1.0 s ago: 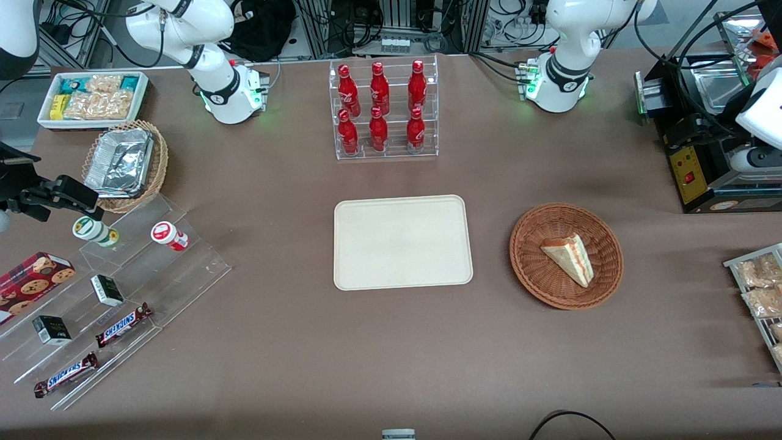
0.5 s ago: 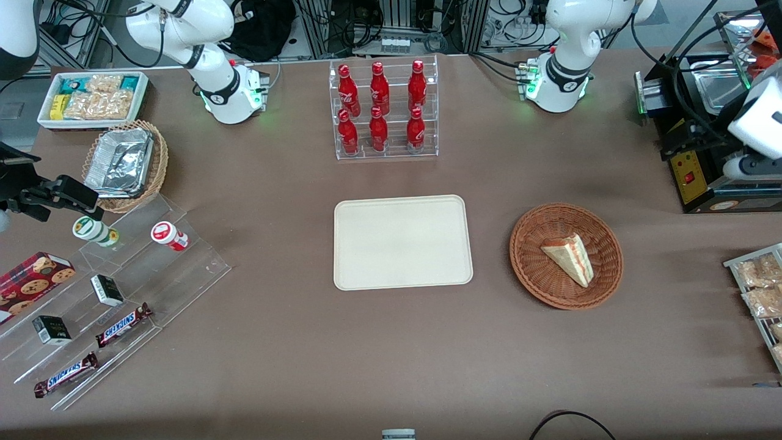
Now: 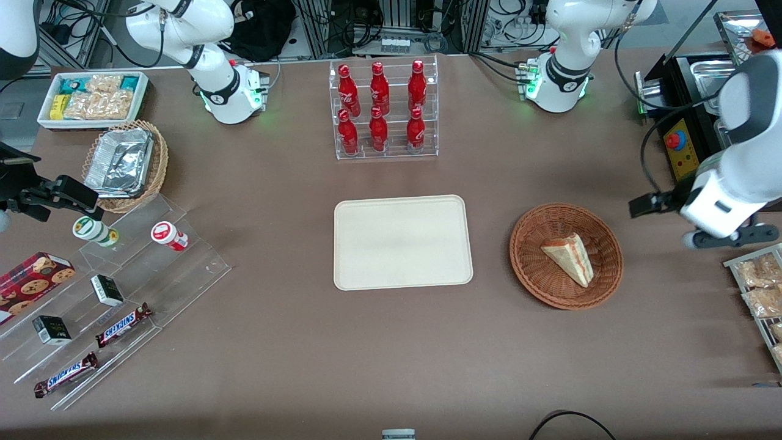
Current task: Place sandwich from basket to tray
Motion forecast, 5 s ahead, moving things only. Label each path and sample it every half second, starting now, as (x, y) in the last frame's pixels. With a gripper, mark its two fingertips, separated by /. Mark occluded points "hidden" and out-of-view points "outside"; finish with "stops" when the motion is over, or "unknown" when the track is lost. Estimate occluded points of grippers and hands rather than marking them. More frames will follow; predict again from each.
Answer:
triangular sandwich: (569, 259) (569, 259) (569, 259) (569, 259) (569, 260) (570, 265) (545, 262) (482, 258) (427, 252) (412, 242) (404, 235)
gripper: (635, 211)/(680, 206) (597, 242)/(631, 230) (574, 245)/(601, 227) (565, 249)/(590, 230) (561, 254)/(585, 234) (565, 253)/(576, 244) (549, 250)/(554, 246) (471, 234)/(477, 232) (419, 226)/(426, 225) (408, 220)/(414, 219) (396, 218)/(409, 218)

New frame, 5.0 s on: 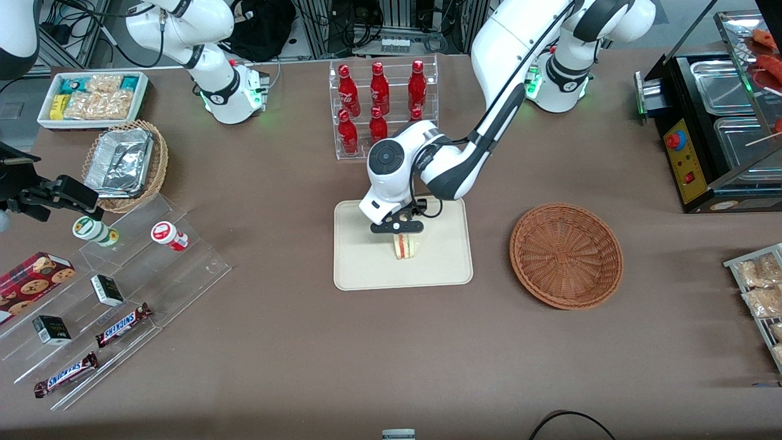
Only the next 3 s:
gripper: (395, 218)/(409, 217) (393, 217)/(427, 213) (470, 211)/(510, 198) (574, 181)/(621, 166) (629, 154)/(680, 147) (650, 151)/(702, 146) (660, 155)/(714, 152)

